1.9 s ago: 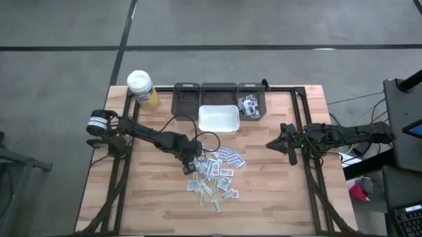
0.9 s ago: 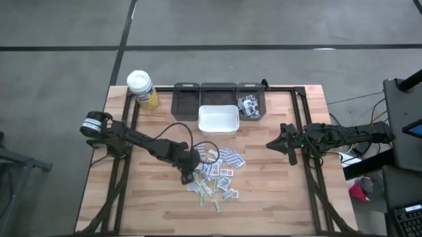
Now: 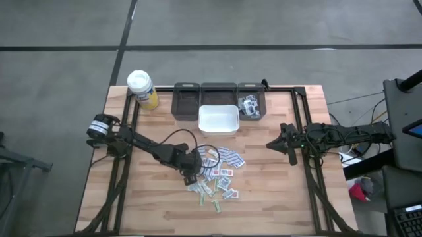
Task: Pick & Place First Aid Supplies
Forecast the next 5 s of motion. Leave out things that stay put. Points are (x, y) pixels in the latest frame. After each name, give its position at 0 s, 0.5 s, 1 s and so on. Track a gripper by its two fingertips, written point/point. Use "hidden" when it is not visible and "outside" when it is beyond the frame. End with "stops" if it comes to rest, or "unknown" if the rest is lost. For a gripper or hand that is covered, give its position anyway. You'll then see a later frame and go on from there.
small white wipe packet: hidden hidden (215, 165) (245, 132) (255, 108) hidden hidden hidden (249, 105) stops
robot's left gripper: (195, 164)/(197, 169) (195, 165)/(195, 165) (211, 162)/(211, 162) (243, 122)/(243, 122) (253, 106)/(253, 106) (249, 103)/(249, 105) (236, 109)/(237, 115) (214, 147)/(216, 153) (207, 164)/(210, 169) stops

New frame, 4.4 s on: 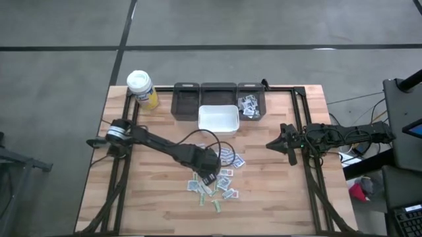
small white wipe packet: hidden hidden hidden hidden hidden (255, 166) (259, 160) (263, 156) (264, 156) (262, 162) (263, 160)
robot's left gripper: (206, 165)/(210, 170) (206, 166)/(209, 170) (208, 167)/(208, 167) (214, 166)/(214, 166) (244, 174)/(244, 174) (254, 164)/(254, 164) (258, 157)/(258, 157) stops
robot's right gripper: (266, 147)/(266, 146) (266, 147)/(266, 146) (266, 147)/(266, 146) (266, 147)/(266, 146) (266, 150)/(266, 149) (264, 159)/(263, 155) (265, 159)/(261, 152) (264, 157)/(261, 150) (265, 156)/(261, 149) (268, 162)/(263, 154) (268, 162)/(263, 154)

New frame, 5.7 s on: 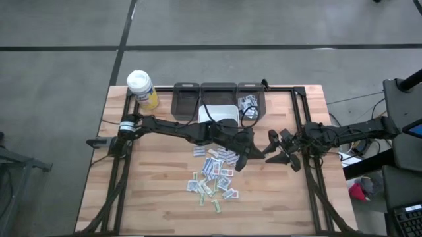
small white wipe packet: (266, 157) (265, 157) (260, 149) (252, 126) (249, 107) hidden (249, 108) stops
robot's left gripper: (264, 154)/(264, 154) (263, 154)/(263, 154) (258, 148)/(258, 150) (234, 154)/(235, 157) (215, 155)/(216, 157) (206, 151)/(208, 153) (210, 162)/(211, 164) (208, 183)/(210, 184) (199, 187)/(201, 188) (201, 189)/(203, 189) (202, 184)/(205, 184)
robot's right gripper: (266, 161)/(261, 155) (263, 158)/(263, 158) (262, 156)/(262, 156) (257, 120)/(257, 120) (250, 102)/(250, 102) (243, 97)/(245, 94) (250, 105)/(252, 100) (253, 105)/(254, 101) stops

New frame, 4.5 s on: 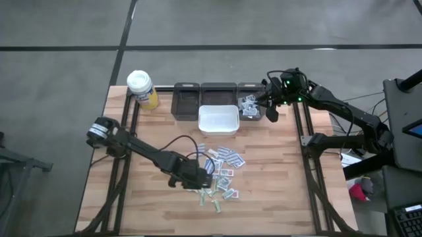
robot's left gripper: (201, 189)/(203, 189) (202, 184)/(205, 184) (194, 182)/(197, 183) (194, 183)/(196, 184) (192, 182)/(194, 184) (191, 183)/(193, 185) (191, 183)/(191, 184) (192, 177)/(192, 177) (203, 173)/(203, 173) (223, 138)/(223, 138) (228, 111)/(228, 111)
robot's right gripper: (255, 103)/(255, 101) (255, 104)/(255, 101) (255, 104)/(255, 101) (255, 104)/(255, 101) (255, 104)/(255, 101) (255, 103)/(255, 101) (255, 104)/(256, 101) (255, 103)/(255, 101) (255, 104)/(256, 101) (254, 108)/(254, 106) (249, 110)/(249, 104)

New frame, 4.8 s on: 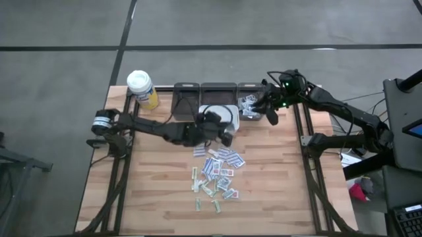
blue and white wipe packet: hidden (231, 108) (232, 106) (232, 106) (232, 107) (232, 109) (233, 111) (229, 118) (226, 122) stops
robot's left gripper: (228, 119)/(228, 119) (227, 103)/(227, 103) (227, 100)/(227, 100) (227, 100)/(227, 100) (225, 100)/(225, 100) (226, 99)/(226, 99) (228, 100)/(228, 100) (221, 114)/(221, 114) (193, 112)/(193, 112) (173, 109)/(173, 109) (169, 110)/(169, 110)
robot's right gripper: (252, 110)/(252, 106) (248, 108)/(248, 101) (241, 110)/(241, 102) (233, 107)/(234, 99) (234, 108)/(235, 100) (232, 106)/(233, 98) (233, 102)/(235, 95) (241, 111)/(241, 105) (232, 115)/(232, 109) (228, 119)/(228, 113) (225, 122)/(225, 117)

